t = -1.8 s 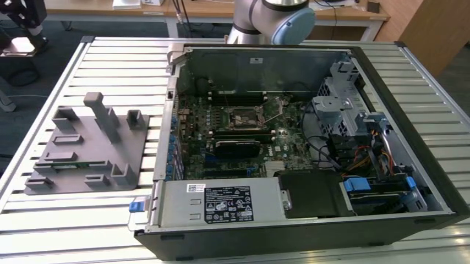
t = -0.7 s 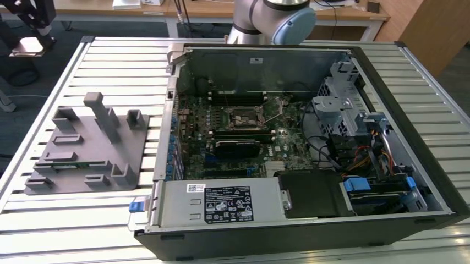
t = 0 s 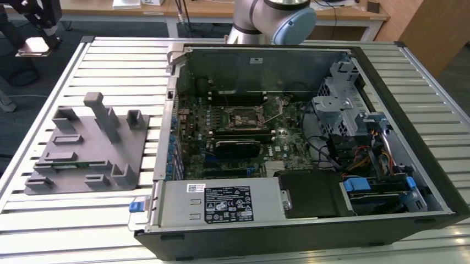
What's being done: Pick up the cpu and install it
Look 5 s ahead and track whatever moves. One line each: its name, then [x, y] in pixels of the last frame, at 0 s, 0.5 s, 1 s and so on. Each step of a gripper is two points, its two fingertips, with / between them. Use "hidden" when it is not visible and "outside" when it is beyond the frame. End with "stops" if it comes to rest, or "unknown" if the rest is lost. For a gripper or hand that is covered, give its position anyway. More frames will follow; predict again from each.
square silver CPU: [34, 47] [39, 47] [43, 47] [47, 47] [51, 47] [56, 47] [60, 47] [65, 46] [69, 46] [74, 46] [78, 46]
gripper: [56, 56]/[28, 56] [60, 56]/[32, 56] [64, 56]/[36, 56] [68, 56]/[40, 56] [72, 56]/[44, 56] [77, 56]/[48, 56] [81, 56]/[53, 55] [85, 56]/[57, 55] [90, 55]/[61, 55] [94, 55]/[66, 55] [98, 55]/[71, 55]

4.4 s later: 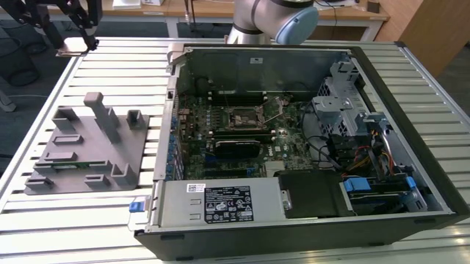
square silver CPU: [73, 46] [78, 46] [82, 46] [87, 46] [92, 46] [98, 46] [103, 46] [108, 46] [114, 46] [120, 46] [125, 46]
gripper: [93, 55]/[65, 55] [97, 55]/[70, 55] [102, 55]/[74, 55] [106, 55]/[79, 55] [111, 55]/[84, 55] [116, 55]/[89, 55] [122, 55]/[94, 54] [127, 54]/[99, 54] [132, 54]/[105, 54] [138, 54]/[110, 54] [143, 54]/[116, 54]

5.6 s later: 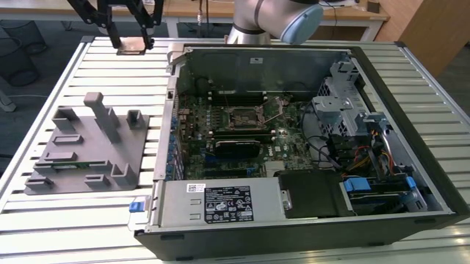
square silver CPU: [131, 45] [137, 45] [143, 45] [151, 45] [160, 45] [170, 45] [176, 45] [184, 45] [194, 45] [207, 44] [218, 44]
gripper: [148, 54]/[121, 53] [153, 53]/[126, 53] [160, 53]/[133, 53] [167, 53]/[141, 53] [175, 53]/[149, 52] [184, 52]/[158, 52] [191, 52]/[165, 51] [198, 51]/[172, 51] [206, 51]/[181, 51] [218, 51]/[193, 51] [230, 51]/[205, 50]

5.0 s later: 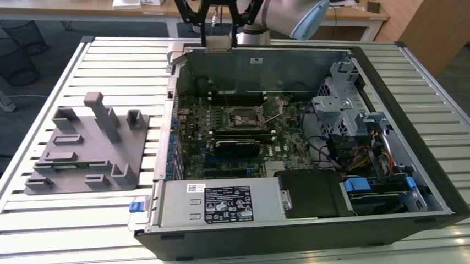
square silver CPU: [218, 44] [227, 44] [235, 44] [243, 45] [253, 45] [256, 45] stops
gripper: [230, 51]/[205, 50] [239, 50]/[214, 50] [247, 50]/[222, 50] [255, 50]/[231, 50] [263, 50]/[238, 50] [267, 50]/[243, 50] [269, 50]/[245, 50] stops

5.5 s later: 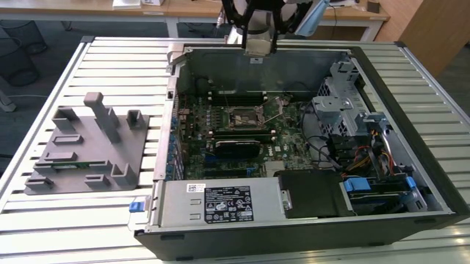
gripper: [270, 55]/[245, 52] [270, 56]/[246, 52] [270, 58]/[246, 52] [270, 59]/[247, 53] [270, 61]/[248, 53] [269, 62]/[248, 53] [269, 63]/[249, 54] [268, 65]/[250, 54] [268, 66]/[251, 54] stops

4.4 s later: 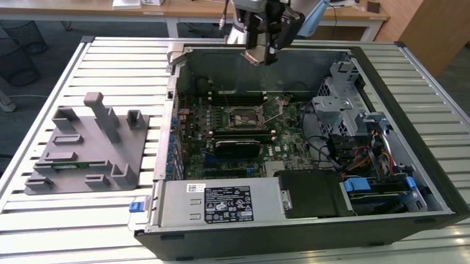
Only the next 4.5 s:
square silver CPU: [256, 55] [256, 56] [256, 59] [256, 62] [256, 66] [256, 70] [255, 72] stops
gripper: [267, 67]/[252, 55] [267, 68]/[253, 56] [265, 71]/[253, 58] [264, 75]/[254, 61] [263, 79]/[254, 65] [262, 82]/[254, 68] [261, 86]/[254, 71] [260, 88]/[254, 74] stops

